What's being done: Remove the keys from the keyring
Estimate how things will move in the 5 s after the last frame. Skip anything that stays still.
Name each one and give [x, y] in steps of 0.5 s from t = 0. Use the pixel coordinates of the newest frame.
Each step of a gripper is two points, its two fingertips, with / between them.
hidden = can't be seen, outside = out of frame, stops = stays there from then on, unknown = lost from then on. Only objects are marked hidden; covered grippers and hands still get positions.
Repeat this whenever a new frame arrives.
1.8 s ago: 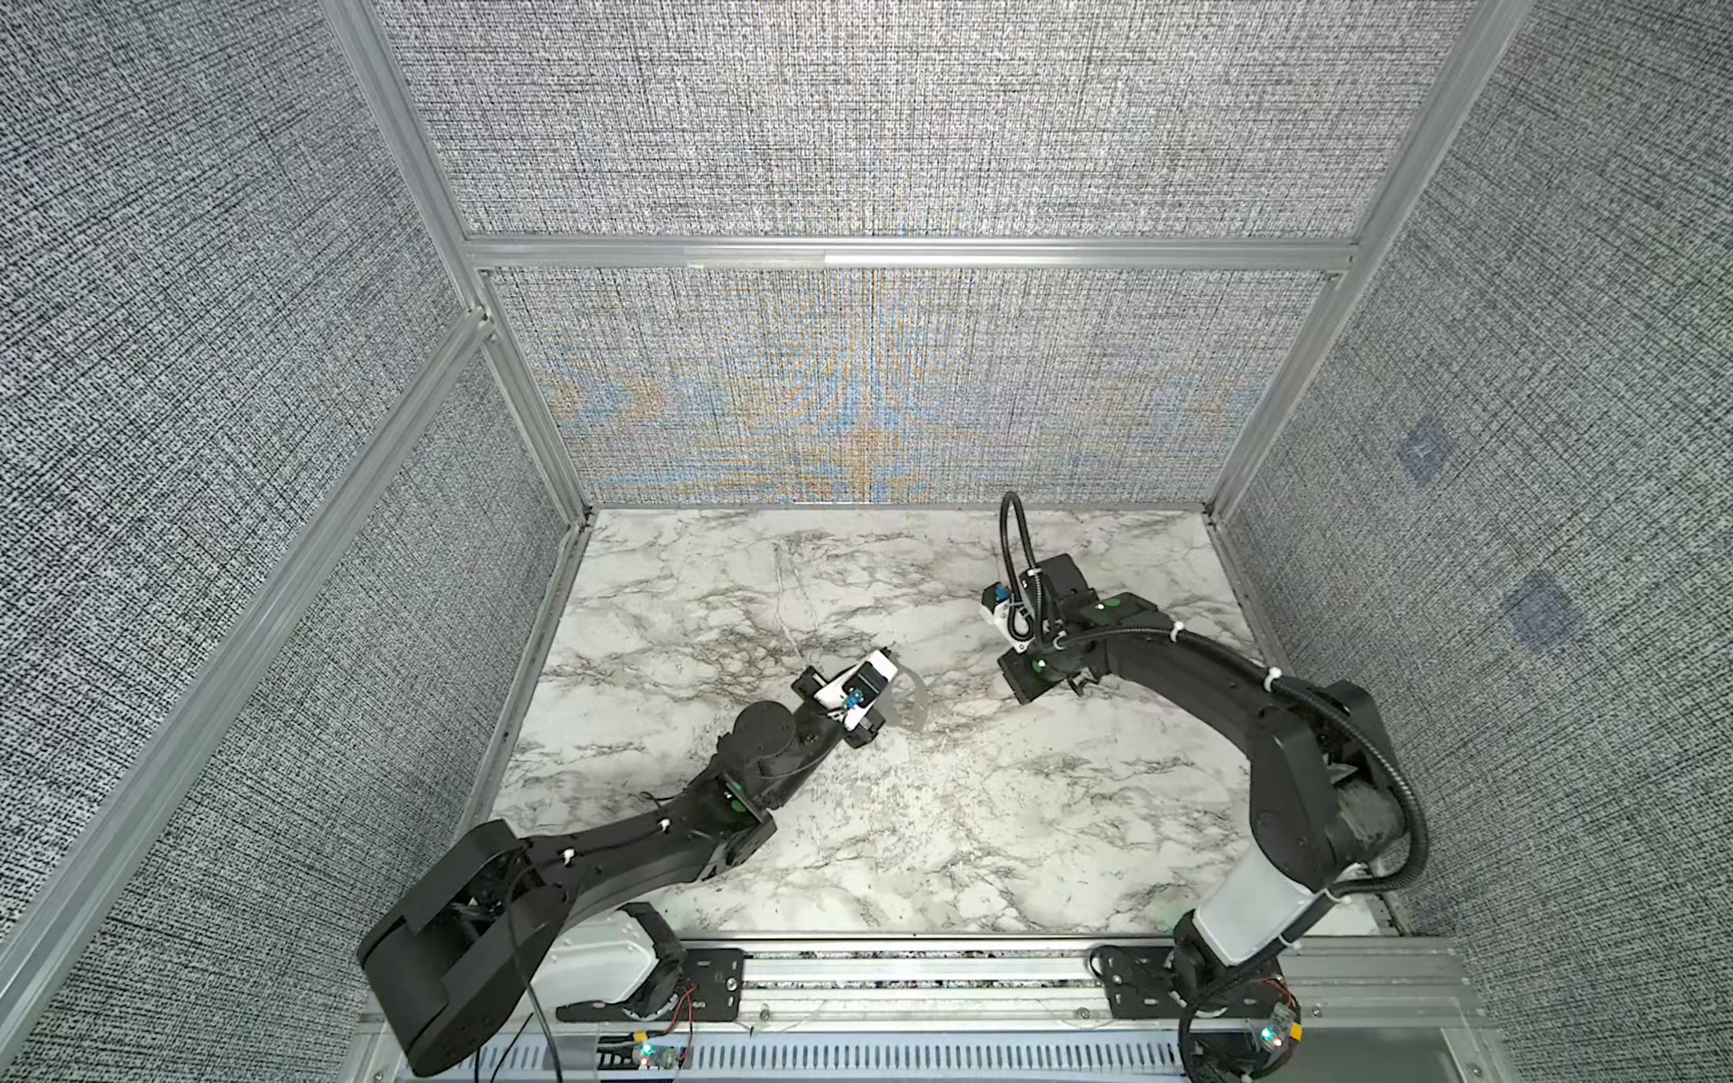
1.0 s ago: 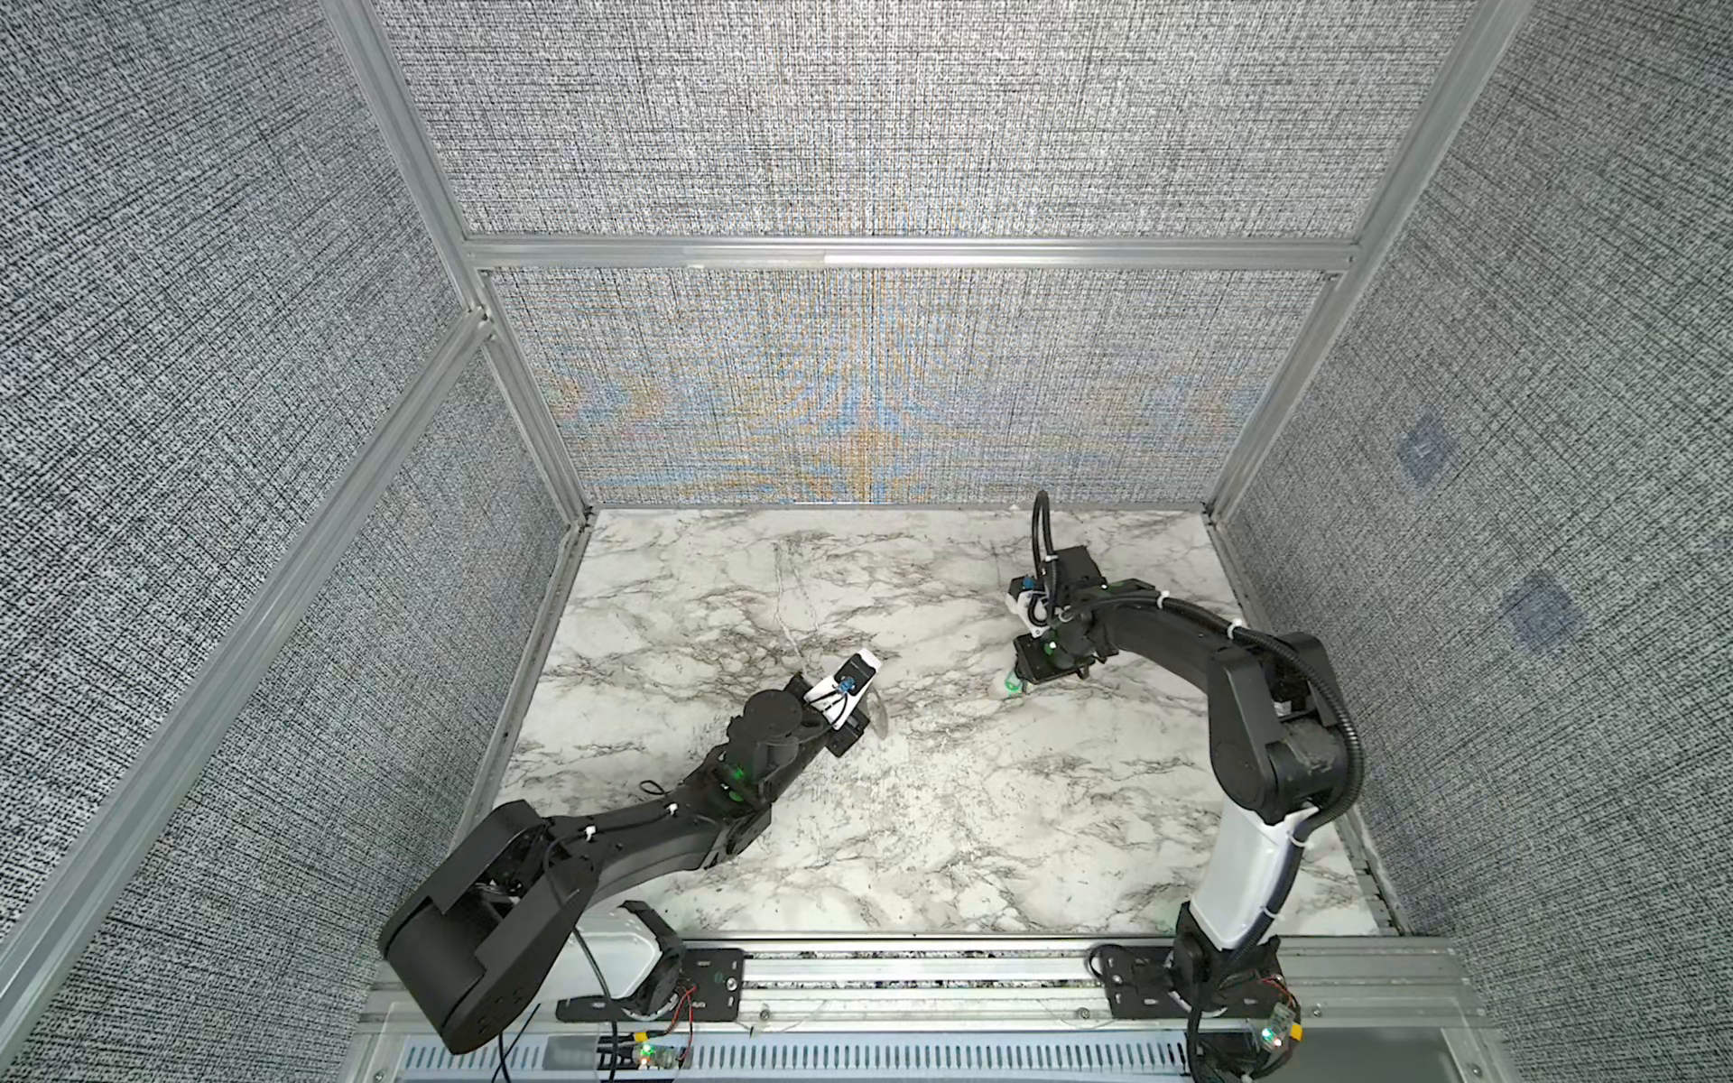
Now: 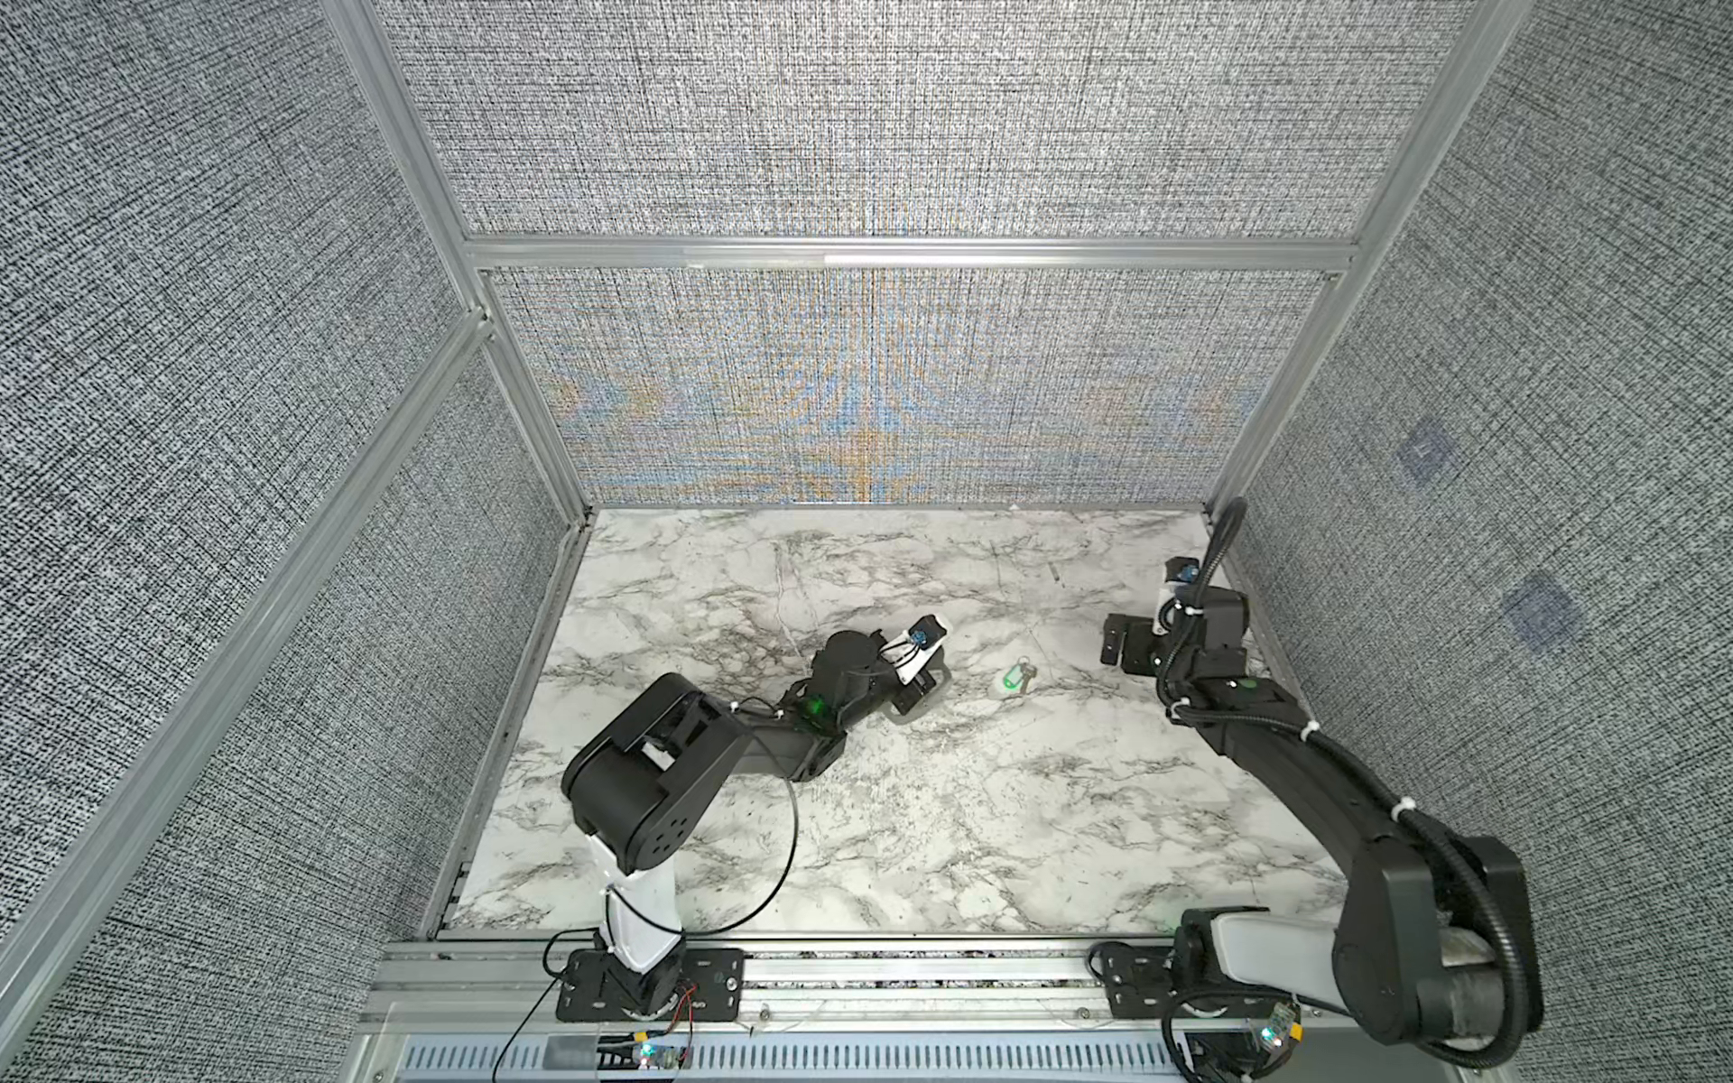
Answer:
flat grey metal keyring: [923, 693] [953, 674] [967, 663] [963, 662] [959, 661] [953, 663] [953, 663] [954, 673] [956, 683] stops
robot's left gripper: [940, 642]/[941, 642] [973, 616]/[974, 616] [989, 609]/[990, 609] [990, 608]/[1001, 622] [955, 577]/[977, 599] [841, 561]/[872, 571] [800, 569]/[828, 579] [811, 586]/[839, 597] [817, 576]/[842, 590] [798, 594]/[823, 607] [796, 602]/[821, 615]
robot's right gripper: [1107, 624]/[1176, 632] [1118, 606]/[1186, 618] [1106, 620]/[1173, 625] [1072, 649]/[1137, 646] [1026, 635]/[1075, 621] [937, 652]/[965, 635] [906, 675]/[935, 661] [914, 705]/[942, 691] [920, 664]/[941, 651] [909, 675]/[918, 668] [908, 686]/[918, 679]

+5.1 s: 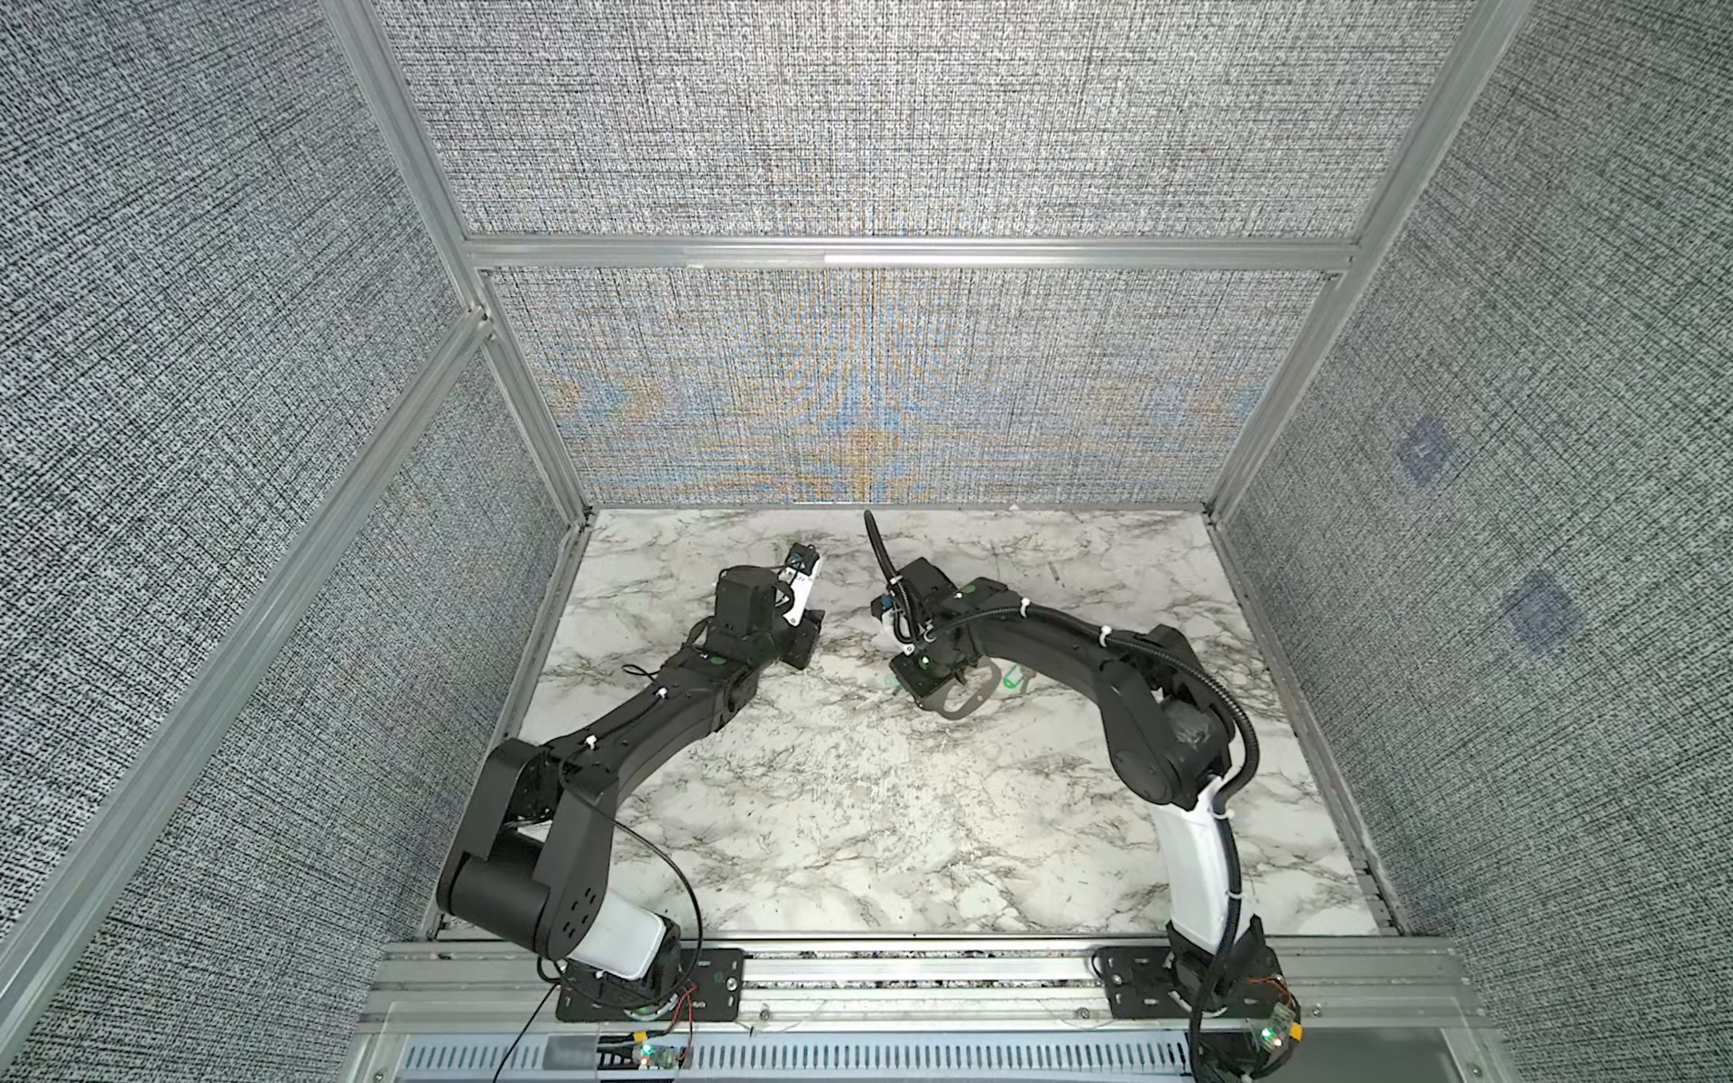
flat grey metal keyring: [961, 690] [961, 690] [961, 690] [960, 690] [959, 688] [940, 685] [924, 681] [915, 681] [911, 681] [906, 675] [902, 670]
robot's left gripper: [796, 602]/[821, 615] [797, 604]/[822, 616] [798, 602]/[823, 614] [798, 602]/[824, 613] [802, 606]/[827, 619] [829, 633]/[848, 655] [853, 647]/[866, 671] [861, 657]/[873, 679] [875, 663]/[885, 688] [882, 660]/[892, 685] [892, 650]/[904, 678]
robot's right gripper: [909, 687]/[919, 680] [914, 689]/[920, 684] [921, 688]/[925, 685] [925, 687]/[925, 686] [925, 682]/[926, 682] [918, 671]/[918, 670] [916, 662]/[916, 661] [918, 657]/[918, 656] [919, 666]/[919, 666] [912, 658]/[912, 657] [908, 651]/[908, 650]

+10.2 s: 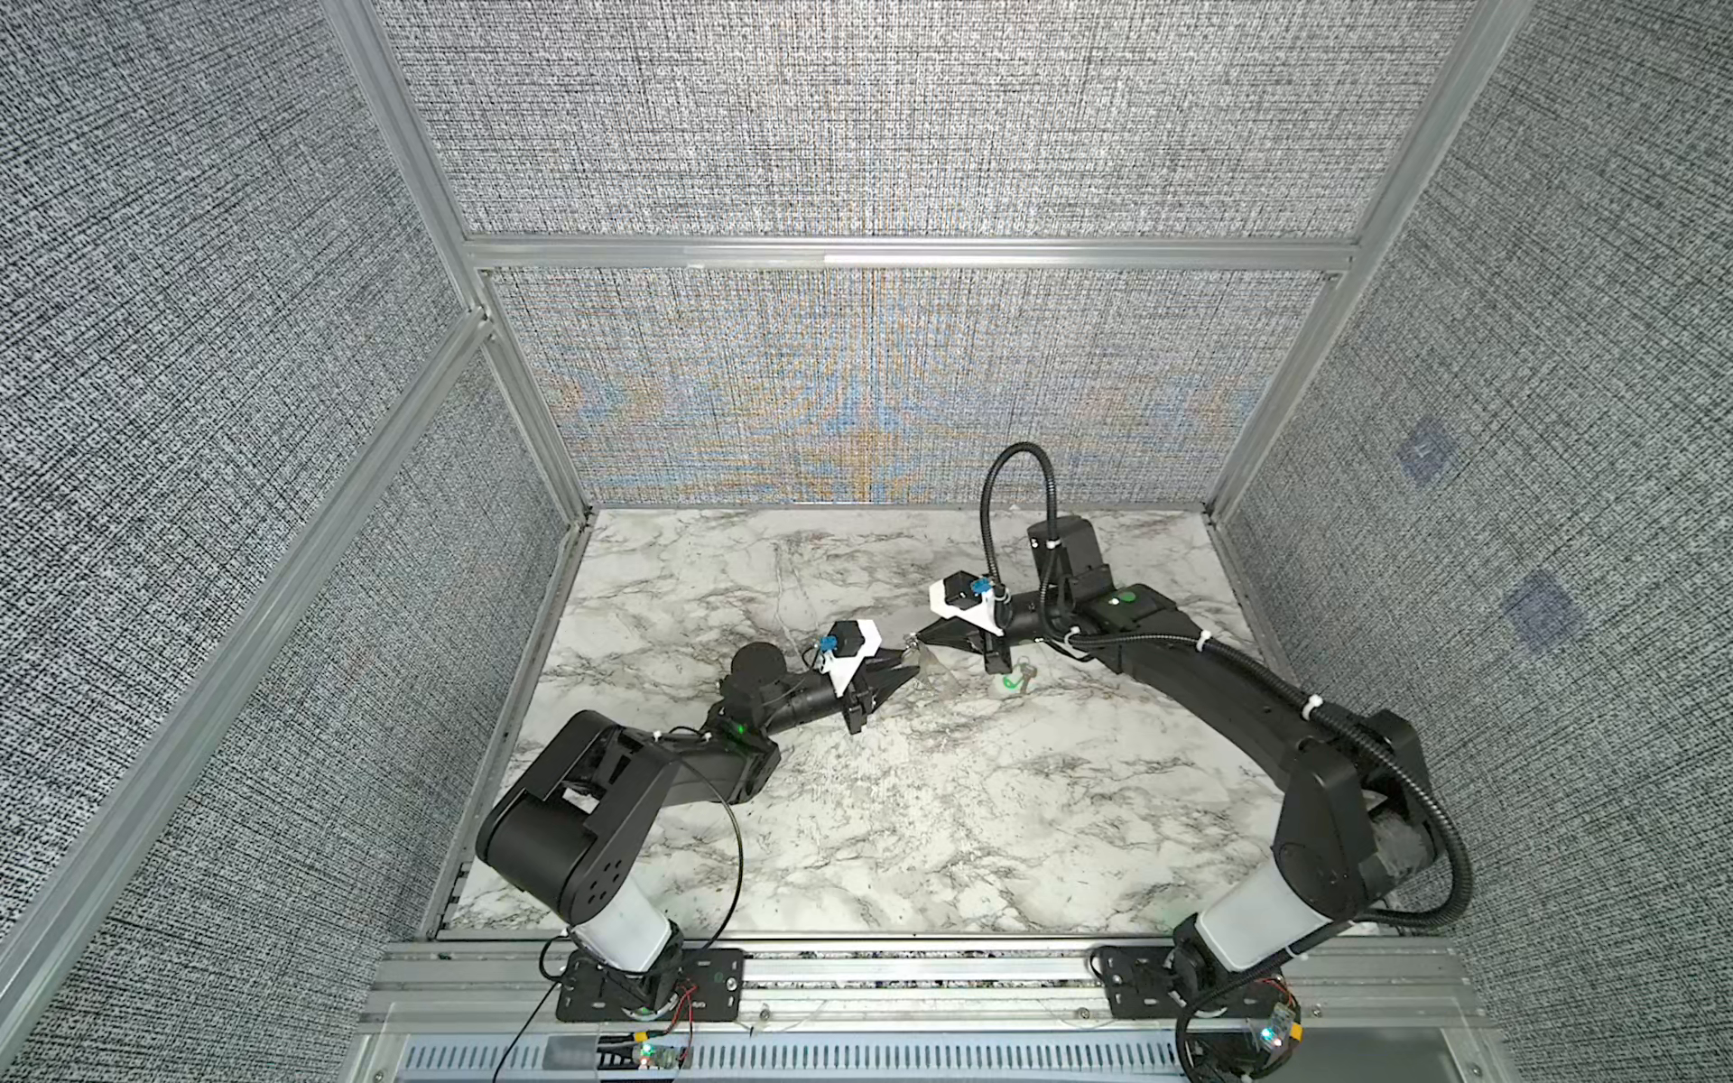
robot's left gripper: [912, 656]/[918, 670] [914, 656]/[915, 659] [910, 659]/[911, 662] [899, 655]/[900, 658] [893, 647]/[895, 650] [895, 645]/[896, 648] [900, 642]/[901, 646] [900, 642]/[901, 645] [902, 641]/[902, 644] stops

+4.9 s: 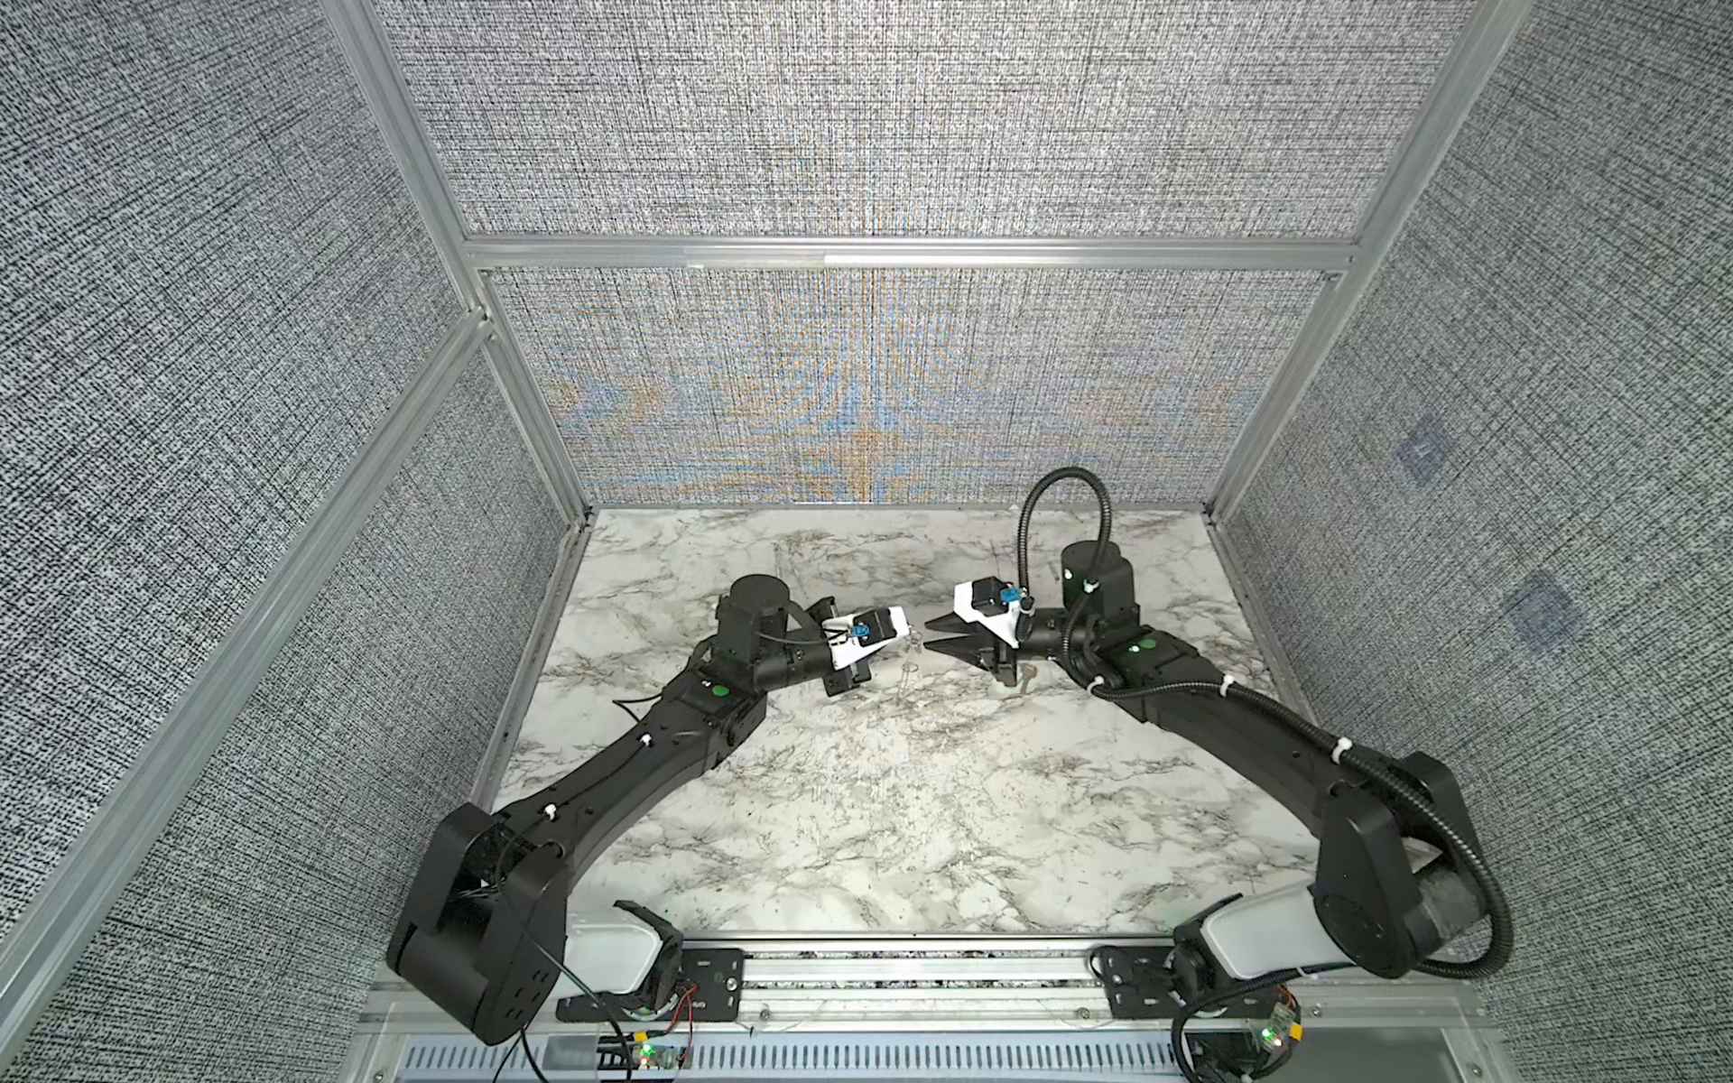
flat grey metal keyring: [907, 661] [904, 671] [904, 669] [909, 668] [907, 666] [908, 667] [908, 672] [904, 678] [899, 661] [893, 644] [887, 629]
robot's left gripper: [902, 627]/[903, 630] [903, 630]/[904, 634] [903, 631]/[904, 634] [890, 650]/[891, 654] [892, 643]/[893, 646] [892, 627]/[893, 630] [892, 631]/[892, 635] [895, 634]/[896, 637] [892, 627]/[893, 631] [882, 592]/[884, 595] [881, 587]/[883, 589]
robot's right gripper: [924, 643]/[925, 627] [912, 637]/[912, 632] [912, 645]/[912, 644] [918, 649]/[918, 648] [917, 642]/[917, 641] [919, 644]/[919, 643] [919, 656]/[919, 655] [913, 661]/[913, 660] [912, 649]/[911, 645] [920, 647]/[923, 620] [913, 624]/[920, 598]

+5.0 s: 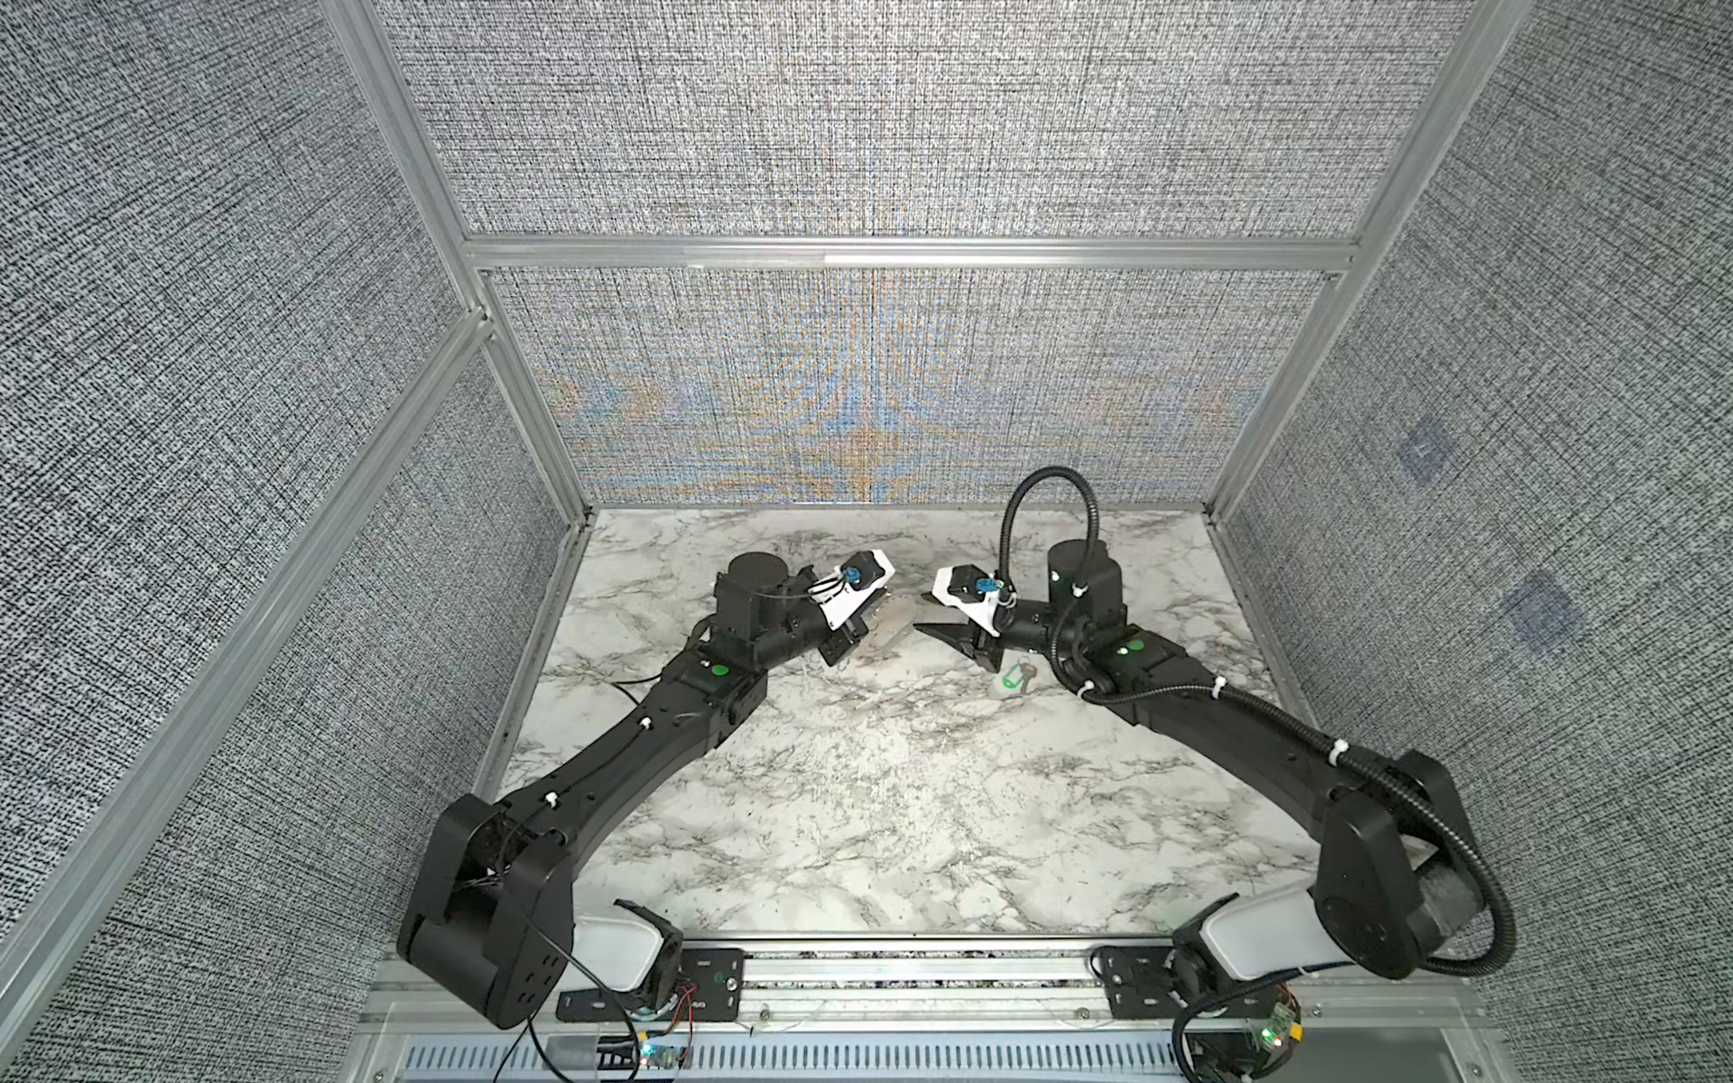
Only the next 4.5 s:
robot's right gripper: [915, 624]/[922, 598] [886, 619]/[894, 600] [884, 615]/[893, 598] [890, 610]/[902, 595] [890, 600]/[902, 587] [893, 585]/[905, 573] stops

